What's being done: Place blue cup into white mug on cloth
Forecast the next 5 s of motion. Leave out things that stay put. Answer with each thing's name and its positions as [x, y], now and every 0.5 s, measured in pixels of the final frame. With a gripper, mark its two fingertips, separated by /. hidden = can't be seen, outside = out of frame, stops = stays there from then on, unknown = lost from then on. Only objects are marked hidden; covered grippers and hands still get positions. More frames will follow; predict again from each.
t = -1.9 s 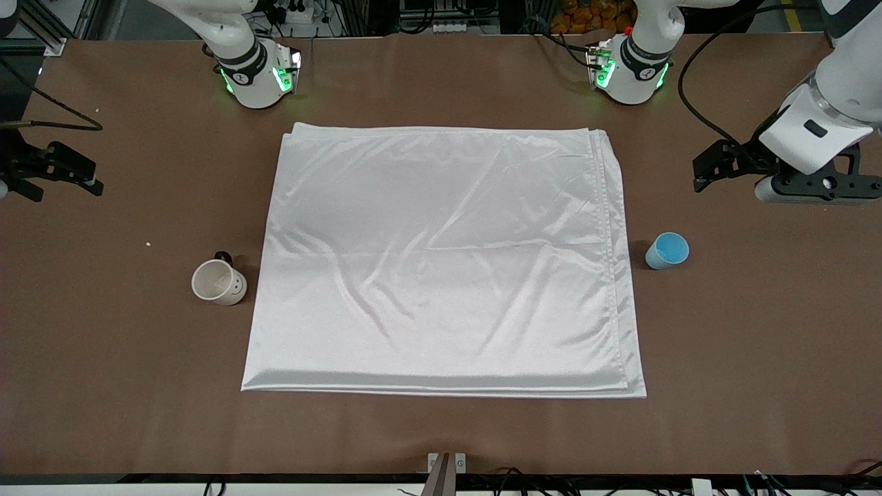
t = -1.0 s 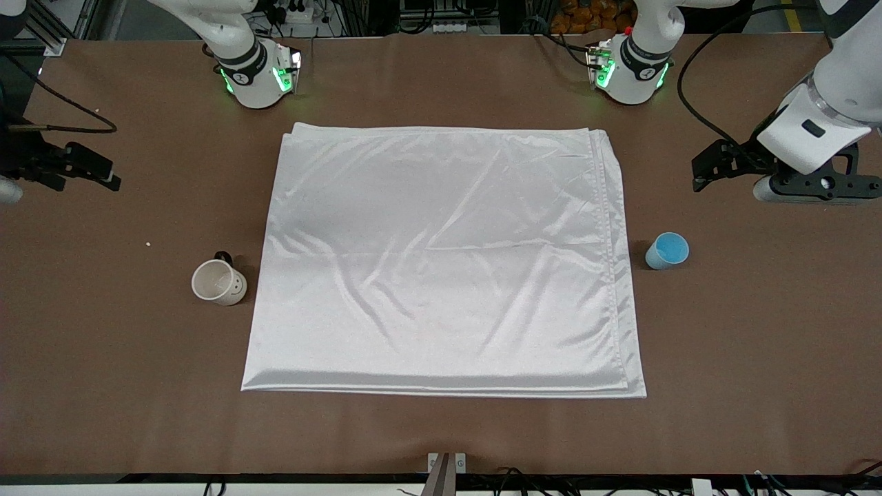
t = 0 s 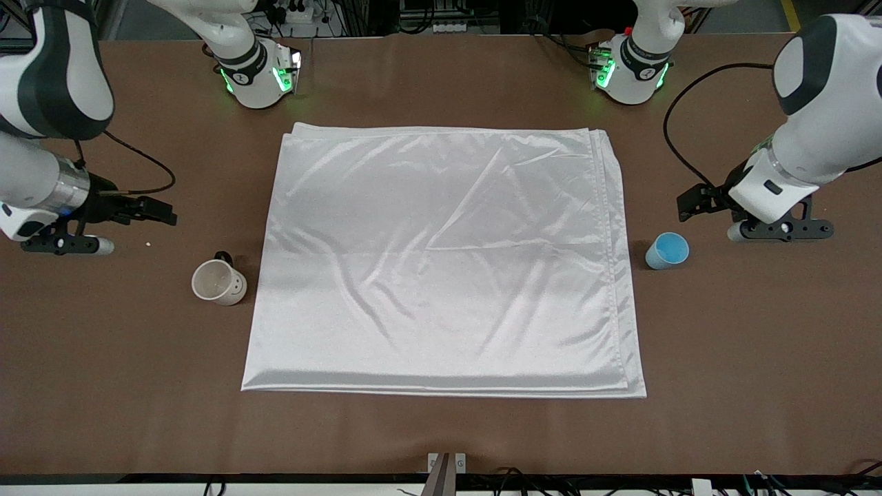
white mug: [219, 281] [219, 281] [219, 281] [219, 281] [215, 285] [214, 286] [214, 287] [214, 289] [218, 295] [287, 287] [358, 276]
blue cup: [667, 251] [667, 251] [667, 251] [667, 251] [667, 251] [666, 252] [664, 254] [664, 254] [663, 255] [671, 262] [687, 264]
robot's left gripper: [682, 218]/[731, 218] [658, 236]/[702, 235] [644, 246]/[683, 247] [633, 258]/[670, 259] [631, 260]/[667, 260] [633, 260]/[670, 260] [632, 251]/[667, 251] [636, 249]/[661, 248] [650, 251]/[652, 251] [654, 257]/[655, 257] [678, 261]/[680, 261]
robot's right gripper: [131, 220]/[174, 221] [174, 247]/[212, 247] [191, 254]/[225, 254] [192, 256]/[224, 256] [200, 263]/[224, 263] [203, 264]/[228, 265] [202, 264]/[226, 264] [213, 266]/[219, 266] [215, 269]/[222, 268] [271, 264]/[279, 263] [357, 247]/[365, 247]

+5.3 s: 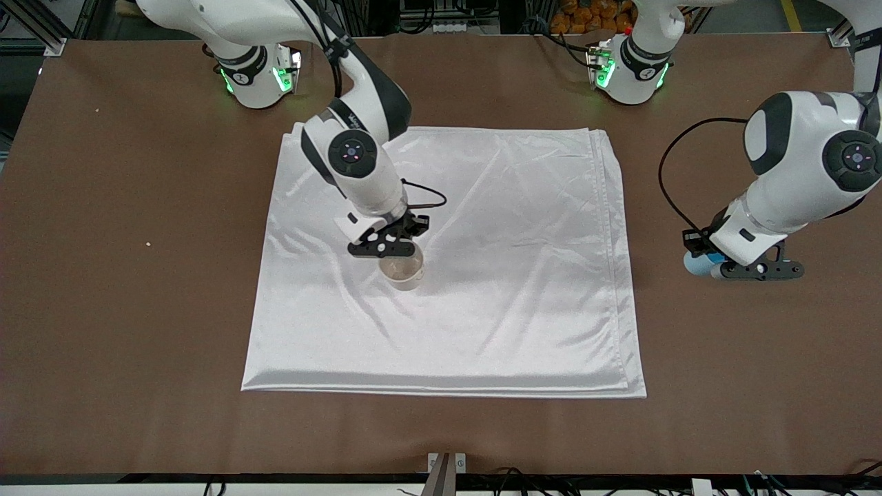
white mug: [401, 266] [434, 262] [442, 263] stops
blue cup: [704, 260] [715, 251] [715, 252] [701, 254] [670, 254] [600, 248] [525, 243] [467, 253] [449, 256] [448, 248] [448, 248]
robot's left gripper: [694, 254]/[696, 254] [706, 243]/[707, 243] [706, 245]/[708, 245] [701, 246]/[703, 246] [660, 245]/[662, 246] [586, 242]/[588, 242] [500, 241]/[502, 241] [444, 254]/[445, 254] [425, 255]/[427, 255] [429, 244]/[430, 244] [433, 243]/[435, 243]
robot's right gripper: [401, 237]/[409, 237] [434, 234]/[442, 234] [442, 237]/[450, 237] [428, 237]/[461, 240] [390, 214]/[433, 221] [282, 194]/[332, 201] [137, 194]/[191, 193] [95, 223]/[147, 222] [93, 230]/[145, 230] [79, 233]/[132, 231] [73, 232]/[127, 230]

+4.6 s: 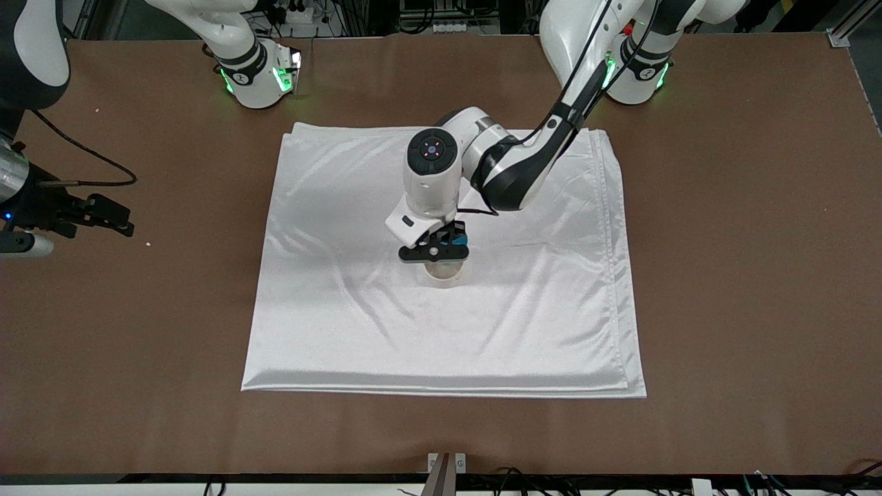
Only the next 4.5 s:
robot's left gripper: [431, 244]/[433, 244] [434, 243]/[435, 243] [436, 243]/[437, 243] [436, 252]/[438, 252] [432, 258]/[434, 258] [430, 257]/[431, 257] [417, 259]/[437, 258] [449, 251]/[492, 246] [539, 207]/[588, 204] [619, 177]/[672, 175]
robot's right gripper: [76, 233]/[129, 231] [68, 229]/[124, 227] [41, 211]/[101, 210] [57, 202]/[118, 199] [47, 198]/[107, 196] [49, 197]/[108, 195] [53, 194]/[112, 192] stops

